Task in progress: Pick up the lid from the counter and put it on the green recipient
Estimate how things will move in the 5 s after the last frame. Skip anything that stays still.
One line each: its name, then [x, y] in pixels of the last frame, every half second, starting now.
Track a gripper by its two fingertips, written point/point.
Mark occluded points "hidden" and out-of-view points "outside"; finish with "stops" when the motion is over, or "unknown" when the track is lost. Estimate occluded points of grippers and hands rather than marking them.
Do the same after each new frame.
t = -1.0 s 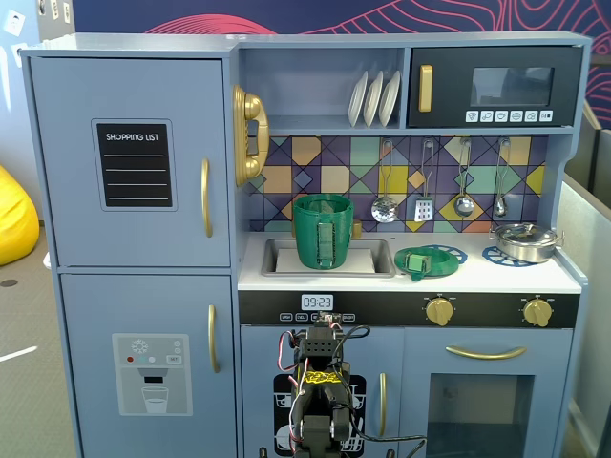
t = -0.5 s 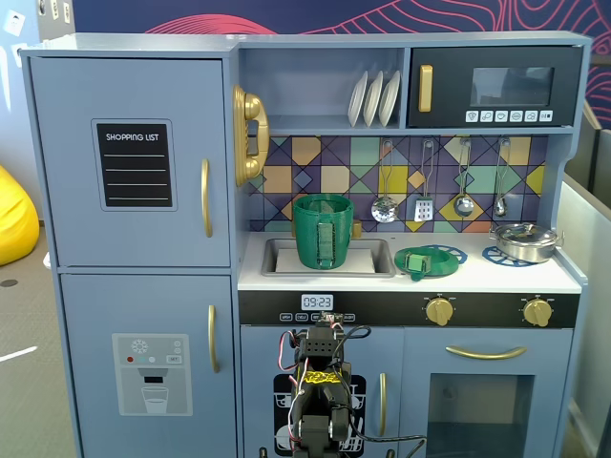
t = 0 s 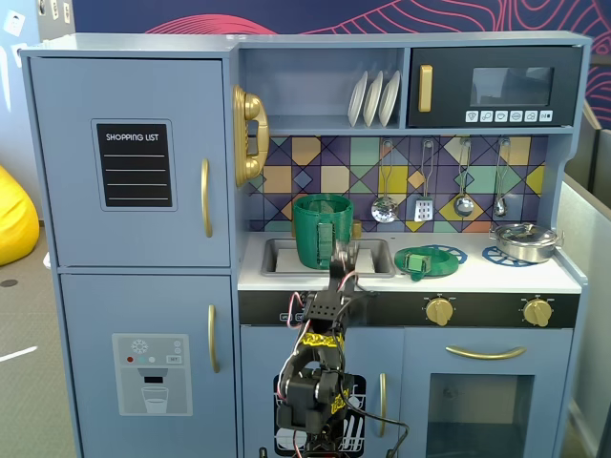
green plastic lid: [427, 262] [427, 262] [427, 262] [427, 262] [428, 256] [408, 224] [354, 194] [326, 189] [322, 198] stops
black robot gripper: [342, 283]/[350, 284] [370, 257]/[395, 263] [398, 258]/[424, 264] [413, 260]/[431, 265] [415, 253]/[429, 259] [396, 223]/[411, 227] [346, 193]/[364, 195] [321, 189]/[339, 190] [318, 198]/[337, 199] [314, 193]/[346, 194] [319, 239]/[345, 239]

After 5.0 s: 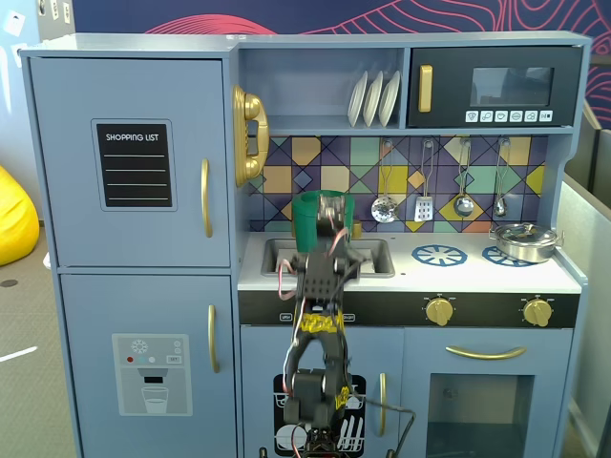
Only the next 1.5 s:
black robot gripper: [319, 239]/[345, 239] [323, 330]/[330, 330] [324, 337]/[328, 337] [324, 337]/[328, 337]

